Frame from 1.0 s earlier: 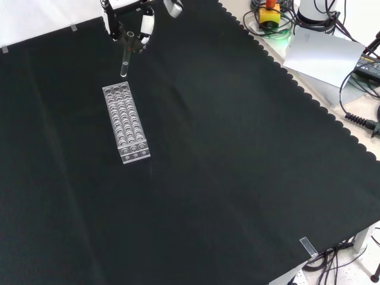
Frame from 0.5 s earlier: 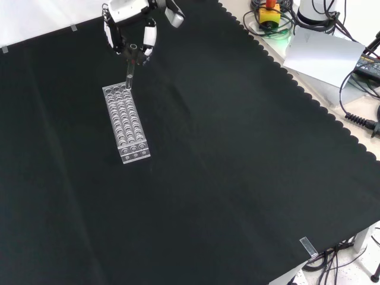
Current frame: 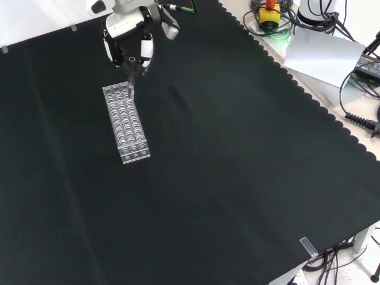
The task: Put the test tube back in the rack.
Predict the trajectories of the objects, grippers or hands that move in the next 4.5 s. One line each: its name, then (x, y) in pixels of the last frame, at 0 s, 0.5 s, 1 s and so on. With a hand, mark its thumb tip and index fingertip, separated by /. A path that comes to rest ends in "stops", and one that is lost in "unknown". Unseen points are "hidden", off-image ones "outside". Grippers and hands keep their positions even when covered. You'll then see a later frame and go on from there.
clear test tube: (131, 78) (131, 84) (130, 87) (129, 89) (128, 89) (127, 92) (127, 95) (128, 99) (127, 101) (127, 103)
robot hand: (126, 65)/(137, 71) (125, 71)/(135, 76) (124, 76)/(135, 81) (123, 79)/(134, 83) (121, 81)/(132, 84) (119, 84)/(130, 86) (119, 89)/(130, 90) (120, 92)/(131, 93) (120, 95)/(131, 95) (119, 97)/(131, 97)

